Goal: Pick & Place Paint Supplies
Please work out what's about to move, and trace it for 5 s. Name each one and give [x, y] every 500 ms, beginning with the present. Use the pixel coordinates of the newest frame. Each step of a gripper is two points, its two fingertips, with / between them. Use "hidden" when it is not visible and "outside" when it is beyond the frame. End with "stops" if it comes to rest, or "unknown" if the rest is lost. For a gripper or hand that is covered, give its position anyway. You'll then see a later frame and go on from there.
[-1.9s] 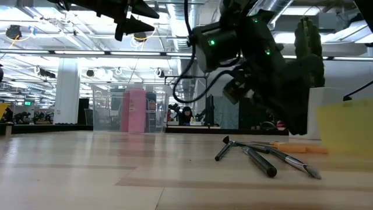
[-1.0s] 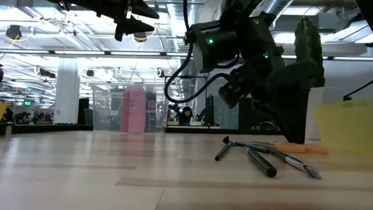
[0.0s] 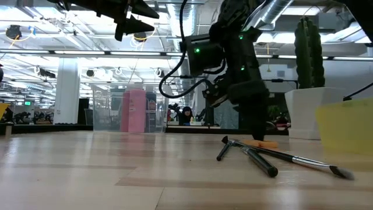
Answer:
orange-handled scissors: [255, 143] [245, 142] [240, 141] [231, 108] [216, 71] [194, 43] [193, 37] [191, 36] [190, 35] [188, 35] [187, 36]
thick black marker: [261, 161] [261, 161] [264, 161] [267, 161] stops
robot's left gripper: [154, 29]/[159, 18] [154, 29]/[159, 19] [154, 29]/[159, 18] [154, 29]/[159, 18] [156, 28]/[160, 15] [165, 36]/[170, 22] [180, 39]/[186, 24] [181, 40]/[187, 24] [181, 42]/[187, 25] [183, 36]/[185, 31] [183, 34]/[184, 33]
robot's right gripper: [255, 146]/[256, 144] [246, 145]/[247, 143] [244, 145]/[245, 145] [234, 114]/[234, 114] [221, 76]/[221, 76] [199, 49]/[199, 49] [198, 44]/[198, 44] [197, 43]/[197, 43] [194, 39]/[194, 39] [194, 38]/[194, 38] [191, 35]/[193, 38]

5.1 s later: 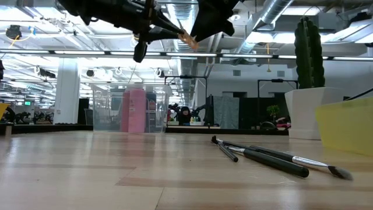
orange-handled scissors: [187, 37] [178, 51] [97, 35] [26, 26] [2, 40] hidden hidden hidden hidden hidden hidden
robot's left gripper: [183, 37]/[183, 36] [173, 49]/[173, 48] [108, 32]/[109, 31] outside outside outside outside outside outside outside outside
robot's right gripper: [191, 35]/[195, 39] [202, 34]/[208, 41] [206, 37]/[213, 43] stops

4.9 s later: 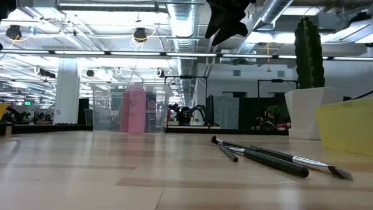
robot's left gripper: outside outside outside outside outside [106, 25]/[107, 18] [142, 18]/[143, 13] [149, 33]/[151, 29] [150, 33]/[151, 29] [150, 34]/[151, 30] [149, 37]/[150, 33]
robot's right gripper: [206, 38]/[212, 45] [206, 38]/[212, 45] [206, 38]/[212, 45] [205, 37]/[211, 44] [209, 40]/[214, 46] [228, 50]/[232, 55] [243, 69]/[250, 74] [222, 72]/[235, 78] [205, 99]/[216, 104] [206, 120]/[216, 123] [204, 123]/[215, 127]

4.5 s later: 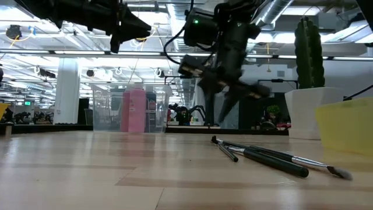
slim black paintbrush: [242, 147] [242, 147] [242, 147] [242, 147] [242, 147] [242, 147] [242, 147] [242, 147] [242, 147] [242, 147] [235, 147]
robot's right gripper: [206, 120]/[216, 123] [204, 123]/[215, 127] [208, 125]/[218, 128] [211, 132]/[221, 134] [212, 136]/[222, 138] [214, 141]/[224, 143] [214, 142]/[224, 144] [209, 141]/[220, 144] [209, 141]/[218, 143] [212, 142]/[217, 143] [211, 144]/[211, 144]

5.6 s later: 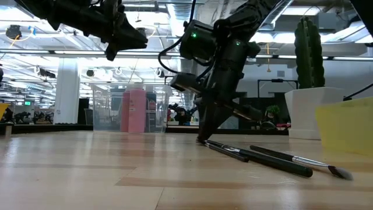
slim black paintbrush: [228, 148] [213, 118] [218, 110] [223, 101] [240, 82] [281, 39] hidden hidden hidden hidden hidden
robot's left gripper: [146, 46]/[147, 42] [147, 41]/[147, 37] [147, 37]/[146, 32] [145, 31]/[145, 25] [146, 28]/[145, 22] stops
robot's right gripper: [201, 142]/[201, 142] [189, 121]/[189, 121] [192, 97]/[192, 97] [201, 96]/[201, 96] [212, 92]/[212, 92] [262, 43]/[262, 43] outside outside outside outside outside

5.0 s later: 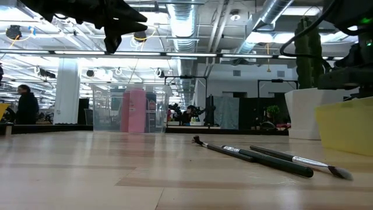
robot's left gripper: [147, 28]/[147, 21] [147, 27]/[147, 21] [147, 27]/[147, 21] [147, 27]/[147, 21] [147, 27]/[147, 21] [147, 27]/[147, 21] [146, 22]/[145, 14] [152, 1]/outside outside outside [87, 21]/[86, 20]
robot's right gripper: outside outside outside [339, 101]/[346, 103] [300, 61]/[304, 65] [258, 26]/[260, 31] [228, 5]/[230, 10] [208, 34]/[212, 38] [159, 61]/[164, 65] [181, 80]/[187, 81] [189, 101]/[196, 101]

